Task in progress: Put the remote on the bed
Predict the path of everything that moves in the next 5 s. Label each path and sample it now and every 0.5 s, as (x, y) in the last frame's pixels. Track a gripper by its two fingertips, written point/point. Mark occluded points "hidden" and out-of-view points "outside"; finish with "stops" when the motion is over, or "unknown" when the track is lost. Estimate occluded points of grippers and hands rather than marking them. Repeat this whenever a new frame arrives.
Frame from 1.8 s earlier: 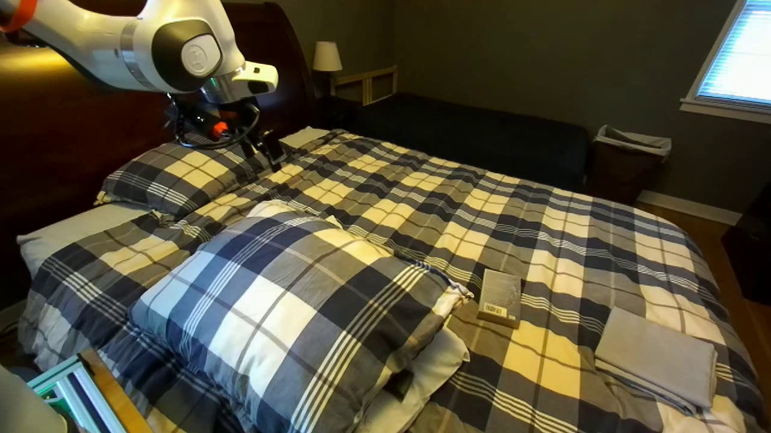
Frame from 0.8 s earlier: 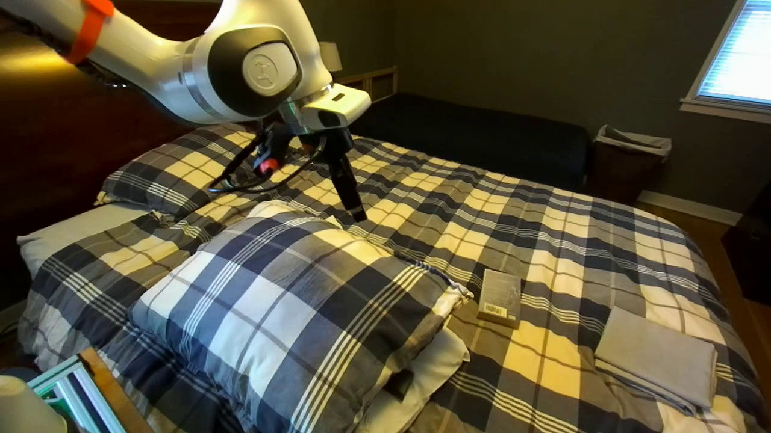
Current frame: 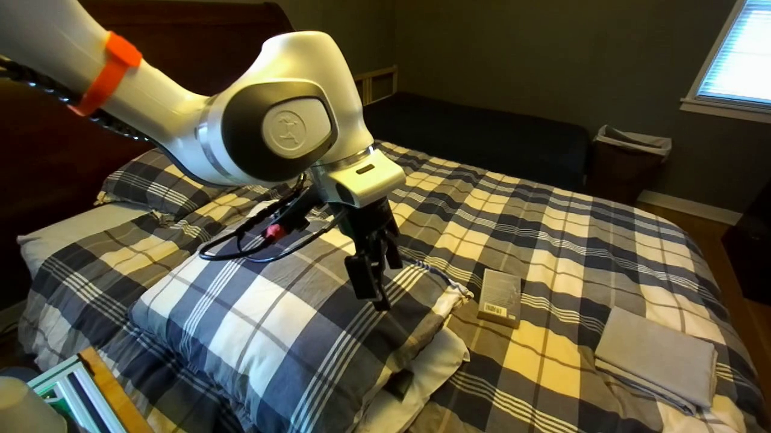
gripper: (386, 308)/(397, 270) (390, 311)/(402, 272) (403, 359)/(419, 312) (412, 394)/(426, 342) (409, 423)/(428, 369) outside/(423, 387) outside/(423, 395) (400, 416)/(424, 376) (396, 410)/(419, 373) (392, 401)/(413, 364) (389, 394)/(402, 370)

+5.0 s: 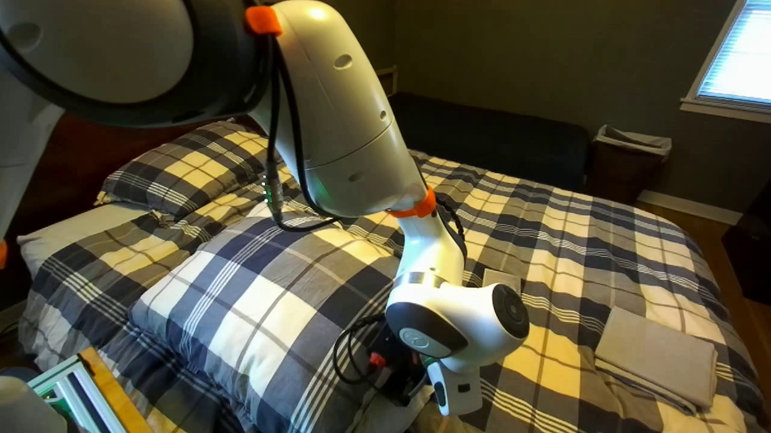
black remote control: hidden hidden (428, 386) (458, 396) (477, 409) (483, 421) (470, 426) stops
gripper: (389, 394)/(402, 370) (392, 396)/(404, 373) (429, 410)/(442, 386) (458, 421)/(474, 398) outside/(494, 417) outside outside outside outside outside/(544, 414) (509, 424)/(516, 368)

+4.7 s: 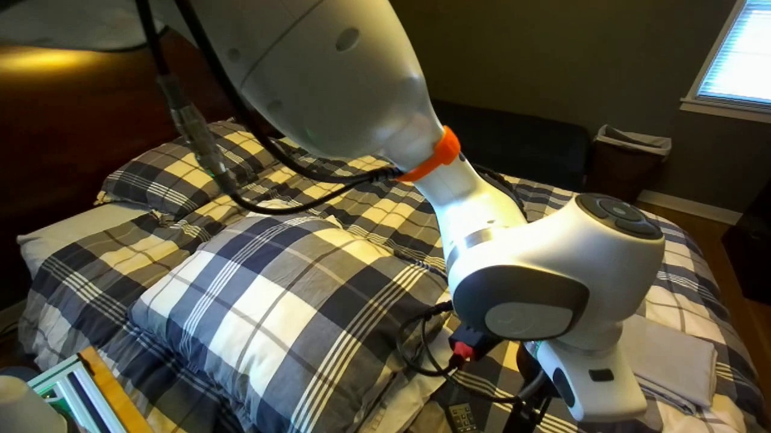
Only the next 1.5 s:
gripper: outside/(537, 395) (505, 418)/(506, 361) (495, 411)/(481, 353) (484, 396)/(465, 339)

